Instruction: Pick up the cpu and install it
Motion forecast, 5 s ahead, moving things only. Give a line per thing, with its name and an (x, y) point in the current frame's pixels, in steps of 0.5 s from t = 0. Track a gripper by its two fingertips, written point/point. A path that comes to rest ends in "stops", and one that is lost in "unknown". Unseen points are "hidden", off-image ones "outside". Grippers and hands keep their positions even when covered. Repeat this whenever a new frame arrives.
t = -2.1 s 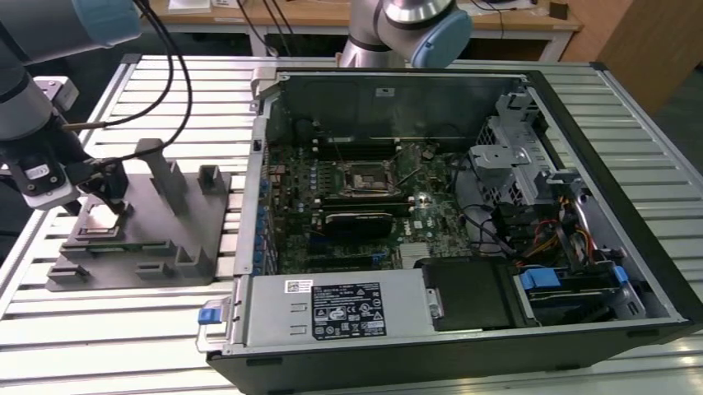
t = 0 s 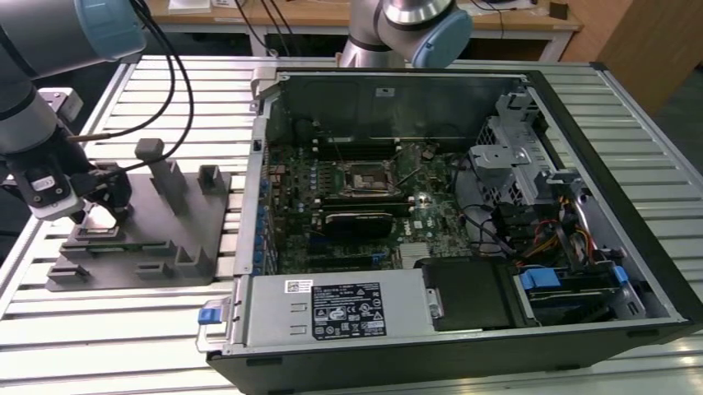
silver square CPU: (102, 218) (102, 218) (102, 218) (102, 218) (101, 218) (99, 217) (97, 215) (95, 213) (93, 211) (91, 208) (87, 204)
gripper: (129, 236)/(92, 238) (129, 236)/(92, 238) (129, 236)/(92, 238) (129, 236)/(92, 238) (126, 237)/(96, 239) (125, 236)/(94, 238) (122, 234)/(91, 235) (120, 232)/(89, 233) (120, 230)/(89, 232) (118, 228)/(87, 230) (115, 224)/(83, 226)

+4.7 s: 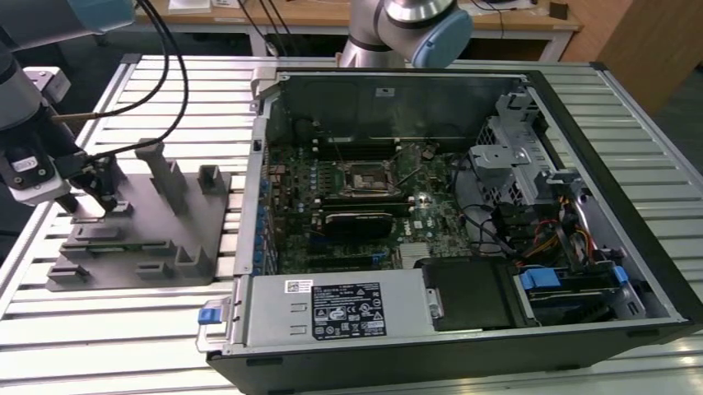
silver square CPU: (90, 207) (85, 201) (79, 195) (75, 190) (70, 185) (64, 179) (58, 172) (53, 166) (46, 159) (40, 152) (33, 145)
gripper: (117, 227)/(86, 228) (113, 223)/(81, 224) (109, 218)/(76, 219) (104, 212)/(71, 214) (99, 206)/(65, 208) (94, 201)/(60, 203) (90, 196)/(55, 197) (86, 190)/(50, 192) (81, 185)/(45, 186) (76, 178)/(39, 180) (71, 171)/(32, 172)

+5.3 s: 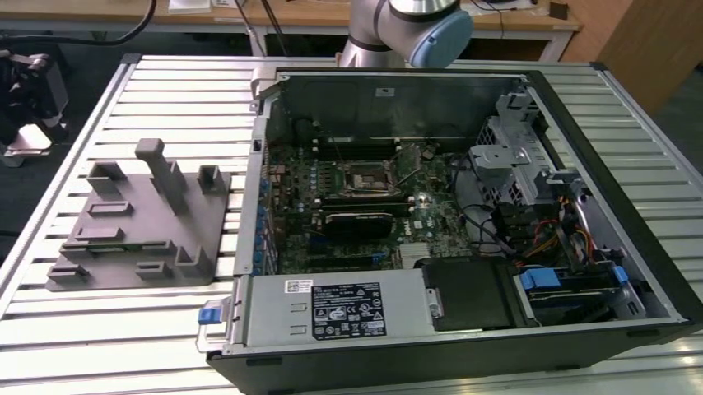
silver square CPU: (29, 140) (22, 131) (15, 122) (8, 112) (3, 103) (7, 98) (20, 98) (34, 98) (48, 98) (62, 98) (76, 98)
gripper: (67, 167)/(28, 168) (61, 159)/(21, 161) (55, 151)/(14, 153) (48, 143)/(6, 144) (41, 133)/outside (44, 129)/(0, 131) (60, 129)/(17, 130) (74, 128)/(31, 130) (86, 128)/(43, 129) (99, 127)/(57, 129) (112, 127)/(70, 128)

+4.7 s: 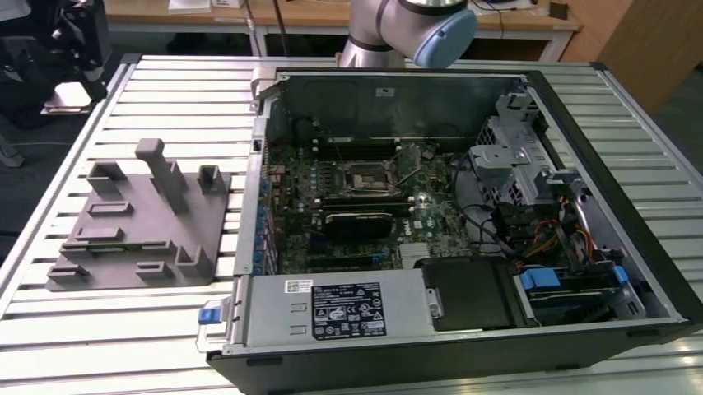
silver square CPU: (68, 98) (81, 98) (95, 98) (108, 98) (116, 97) (122, 97) (128, 97) (136, 97) (145, 97) (158, 97) (171, 97)
gripper: (104, 127)/(62, 128) (119, 127)/(77, 128) (134, 126)/(92, 127) (141, 126)/(100, 127) (147, 126)/(105, 127) (152, 126)/(110, 127) (158, 125)/(116, 126) (165, 125)/(124, 126) (175, 124)/(134, 126) (188, 124)/(147, 125) (200, 124)/(160, 125)

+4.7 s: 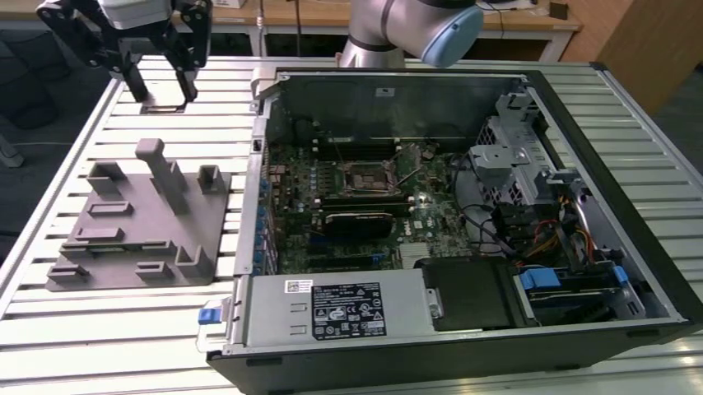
silver square CPU: (164, 97) (176, 97) (188, 97) (201, 96) (216, 96) (231, 95) (246, 94) (257, 92) (268, 91) (281, 90) (290, 90)
gripper: (193, 124)/(152, 125) (205, 123)/(165, 125) (216, 123)/(176, 124) (226, 123)/(186, 124) (238, 122)/(198, 123) (255, 121)/(215, 122) (269, 118)/(231, 119) (277, 116)/(238, 117) (287, 115)/(248, 116) (300, 114)/(262, 115) (310, 114)/(272, 115)

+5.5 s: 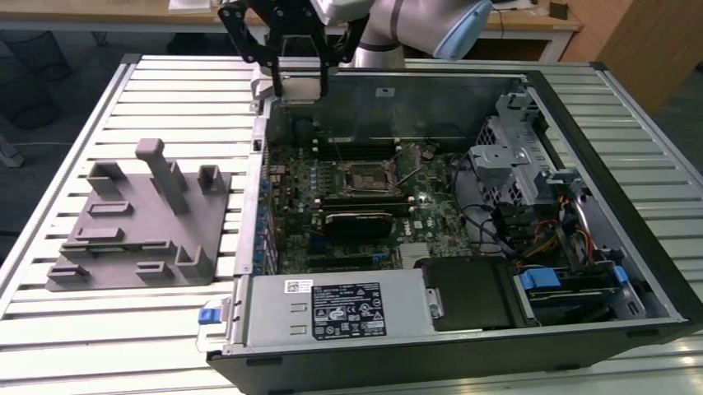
silver square CPU: (300, 90) (312, 90) (326, 90) (344, 90) (360, 90) stops
gripper: (320, 113)/(283, 114) (331, 113)/(293, 114) (345, 113)/(308, 114) (362, 112)/(326, 113) (376, 112)/(339, 113) (379, 112)/(343, 113) stops

